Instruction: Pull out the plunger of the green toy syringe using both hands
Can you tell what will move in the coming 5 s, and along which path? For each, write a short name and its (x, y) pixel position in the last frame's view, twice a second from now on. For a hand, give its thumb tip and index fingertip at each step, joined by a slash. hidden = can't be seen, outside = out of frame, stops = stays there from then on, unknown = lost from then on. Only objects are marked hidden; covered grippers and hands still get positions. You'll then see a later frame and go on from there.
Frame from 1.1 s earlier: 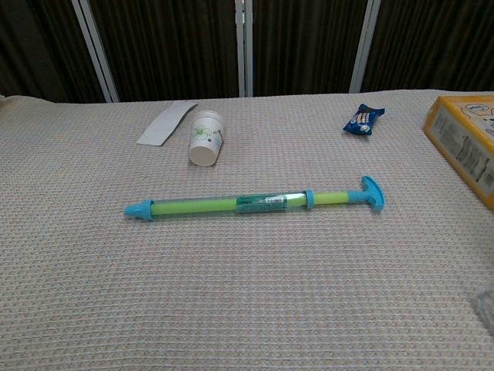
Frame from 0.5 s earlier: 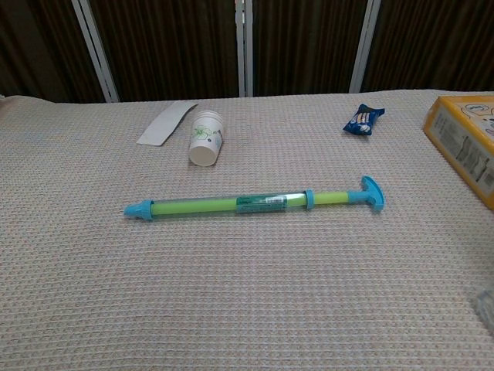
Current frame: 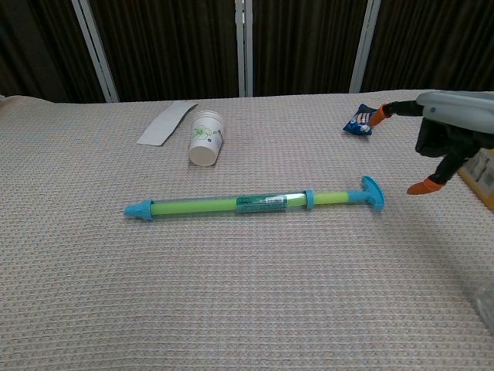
green and blue toy syringe: (255, 203) (255, 203) (255, 203) (254, 204) (253, 206) (255, 209) (258, 209) (258, 207) (260, 206) (254, 197) (251, 187)
left robot hand: outside outside outside outside outside (46, 200)/(65, 158) (133, 219)/(146, 185) (161, 224)/(171, 198) (168, 227)/(176, 206) (157, 216)/(161, 198) (115, 213)/(119, 197)
right robot hand: (408, 192)/(370, 124) (354, 207)/(335, 179) (348, 203)/(337, 187) (348, 204)/(341, 192) (348, 206)/(343, 194) (352, 208)/(347, 195) (355, 207)/(350, 194) (354, 205)/(350, 191) (357, 204)/(352, 191) (367, 193)/(364, 180) (396, 177)/(394, 164)

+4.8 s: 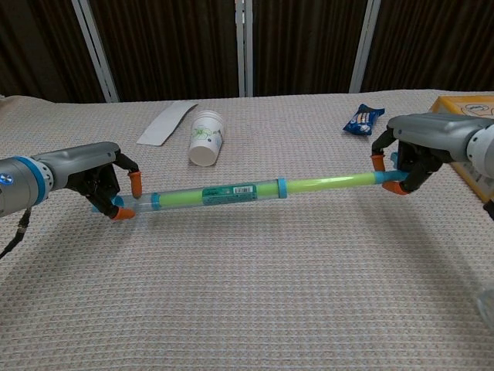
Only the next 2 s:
green and blue toy syringe: (252, 191) (250, 181) (248, 174) (247, 178) (261, 228)
left robot hand: (134, 214)/(137, 197) (86, 213)/(90, 196) (64, 211)/(68, 194) (58, 209)/(64, 192) (41, 191)/(57, 124)
right robot hand: (383, 185)/(381, 172) (416, 166)/(414, 152) (435, 153)/(432, 140) (442, 168)/(418, 121) (461, 162)/(429, 81)

